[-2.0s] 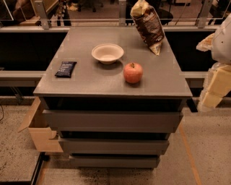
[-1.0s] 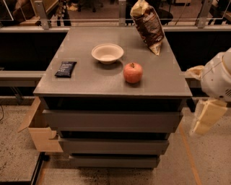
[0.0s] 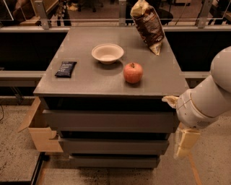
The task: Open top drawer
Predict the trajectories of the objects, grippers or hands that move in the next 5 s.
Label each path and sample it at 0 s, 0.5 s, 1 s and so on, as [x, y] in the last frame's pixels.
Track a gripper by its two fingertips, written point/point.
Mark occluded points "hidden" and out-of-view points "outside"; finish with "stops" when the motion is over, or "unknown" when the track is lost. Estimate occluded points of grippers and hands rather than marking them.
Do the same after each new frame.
robot gripper: [163, 99]/[177, 158] [161, 100]/[176, 157] [158, 102]/[173, 156] [155, 104]/[170, 155] [152, 105]/[166, 154] [148, 104]/[159, 152] [144, 103]/[154, 150] [141, 103]/[150, 148] [139, 103]/[148, 147] [140, 105]/[147, 145] [141, 107]/[146, 143]

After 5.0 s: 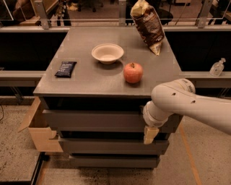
gray top drawer: [113, 119] [113, 121] [113, 125] [112, 126] [112, 127] [112, 129] [112, 130] [112, 133] [112, 134] [112, 135] [112, 136]
robot gripper: [141, 107]/[146, 143] [141, 113]/[144, 137] [141, 124]/[144, 139] [142, 126]/[145, 141] [142, 128]/[145, 143] [144, 132]/[146, 146] [146, 135]/[148, 150] [149, 140]/[151, 156] [149, 142]/[151, 158] [151, 145]/[152, 162] [151, 146]/[152, 164]

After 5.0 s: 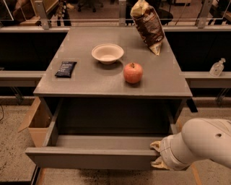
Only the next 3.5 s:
robot gripper: [151, 146]/[152, 164] [151, 146]/[152, 164] [152, 146]/[155, 172] [152, 143]/[160, 180] [152, 132]/[165, 184] [155, 129]/[167, 184] [160, 124]/[171, 184] [171, 117]/[179, 180]

